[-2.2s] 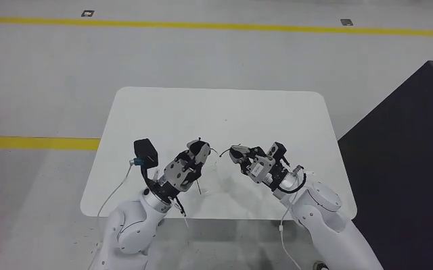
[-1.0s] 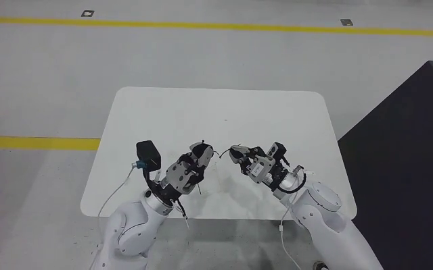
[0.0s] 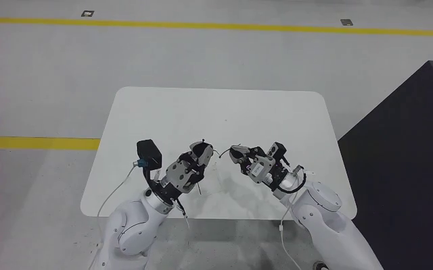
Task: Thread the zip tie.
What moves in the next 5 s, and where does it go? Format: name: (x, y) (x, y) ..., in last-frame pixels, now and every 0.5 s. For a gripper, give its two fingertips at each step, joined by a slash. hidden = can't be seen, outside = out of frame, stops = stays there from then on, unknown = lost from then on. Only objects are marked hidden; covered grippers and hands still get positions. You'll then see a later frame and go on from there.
robot's right gripper: (231, 146)/(231, 146) (232, 145)/(232, 145) (234, 141)/(234, 142) (233, 142)/(233, 143) (233, 142)/(233, 143) (233, 142)/(233, 143) (233, 142)/(233, 143) (233, 142)/(233, 143) (234, 141)/(234, 141) stops

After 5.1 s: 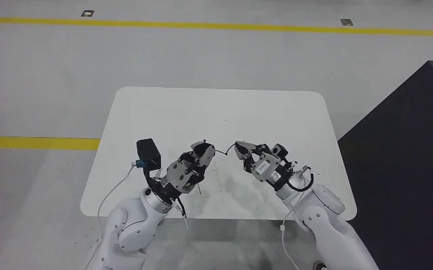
black zip tie: (213, 150) (210, 145) (204, 141) (200, 140) (200, 140) (200, 140) (204, 151) (208, 162) (213, 166) (222, 159) (221, 154)
black zip tie: (234, 144) (234, 143) (238, 140) (240, 144) (239, 151) (238, 159) (240, 155) (242, 151) stops
robot's left gripper: (214, 145)/(214, 146) (215, 141)/(215, 142) (199, 133)/(200, 134) (202, 136)/(203, 136) (202, 136)/(203, 136) (202, 136)/(203, 136) (200, 136)/(200, 136) (210, 164)/(211, 165) (217, 165)/(217, 166) (225, 156)/(226, 156) (223, 150)/(223, 151)
robot's right gripper: (236, 141)/(235, 142) (232, 142)/(232, 142) (242, 137)/(242, 137) (242, 137)/(242, 138) (239, 140)/(238, 140) (238, 154)/(237, 154) (242, 147)/(242, 147) stops

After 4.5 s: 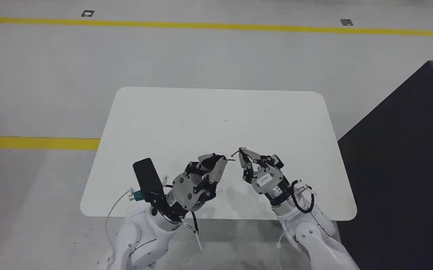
black zip tie: (222, 159) (221, 154) (220, 155) (222, 157) (217, 152) (217, 154) (220, 156) (214, 149) (214, 154) (216, 155) (220, 153)
robot's left gripper: (225, 156)/(226, 156) (223, 150)/(223, 151) (222, 151)/(223, 152) (225, 153)/(226, 154) (219, 147)/(219, 148) (220, 151)/(221, 152) (223, 153)/(224, 153) (215, 145)/(215, 146) (215, 149)/(215, 150) (221, 150)/(222, 151) (221, 149)/(222, 149)

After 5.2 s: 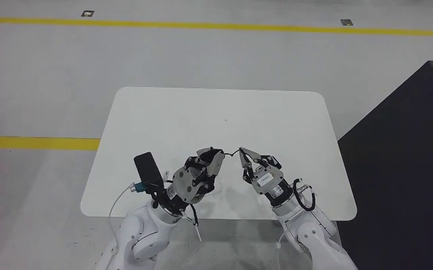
robot's left gripper: (223, 150)/(223, 150) (225, 152)/(226, 152) (211, 139)/(233, 168) (191, 133)/(224, 171) (209, 145)/(244, 187) (225, 149)/(244, 170) (230, 151)/(241, 163) (232, 153)/(236, 158) (233, 154)/(237, 158) stops

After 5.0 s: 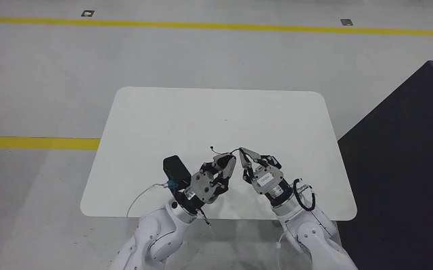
black zip tie: (223, 154) (214, 159) (215, 151) (217, 143) (216, 137) (207, 140) (199, 137) (202, 141) (209, 145) (213, 147) (213, 146)
black zip tie: (240, 150) (238, 150) (236, 148) (234, 147) (231, 145) (223, 142) (213, 142) (215, 146) (221, 151) stops
robot's left gripper: (235, 156)/(236, 156) (230, 158)/(230, 158) (221, 156)/(222, 156) (216, 151)/(217, 151) (214, 150)/(214, 151) (214, 149)/(215, 150) (205, 145)/(206, 145) (208, 152)/(209, 152) (217, 156)/(217, 157) (219, 155)/(219, 156) (216, 153)/(217, 153)
robot's right gripper: (239, 147)/(239, 147) (239, 147)/(239, 147) (239, 147)/(239, 147) (239, 147)/(239, 147) (239, 147)/(239, 147) (251, 138)/(228, 157) (265, 134)/(222, 169) (272, 128)/(230, 159) (245, 136)/(223, 157) (233, 144)/(216, 162) (229, 148)/(214, 165)

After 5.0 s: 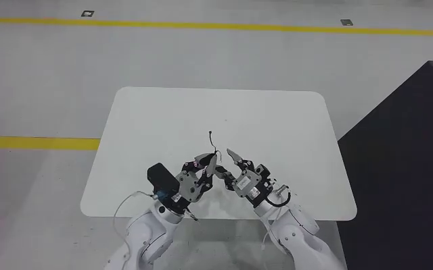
black zip tie: (213, 146) (217, 149) (218, 154) (218, 158) (221, 156) (218, 154) (215, 149) (225, 137) (233, 143) (232, 152) (229, 167)
black zip tie: (221, 155) (223, 155) (227, 154) (230, 152) (234, 148) (237, 143) (236, 140) (241, 136) (240, 137) (238, 147) (233, 162)
robot's left gripper: (216, 153)/(217, 153) (220, 156)/(220, 157) (221, 159)/(221, 159) (223, 162)/(223, 162) (218, 160)/(219, 161) (213, 161)/(213, 161) (208, 157)/(208, 158) (203, 152)/(205, 154) (168, 136)/(206, 161) (163, 134)/(202, 160) (163, 134)/(202, 160)
robot's right gripper: (229, 148)/(214, 165) (232, 146)/(219, 159) (227, 152)/(226, 153) (232, 146)/(232, 146) (236, 143)/(236, 143) (242, 141)/(241, 141) (246, 140)/(245, 140) (245, 140)/(245, 140) (247, 141)/(247, 141) (245, 142)/(245, 142) (241, 145)/(241, 145)

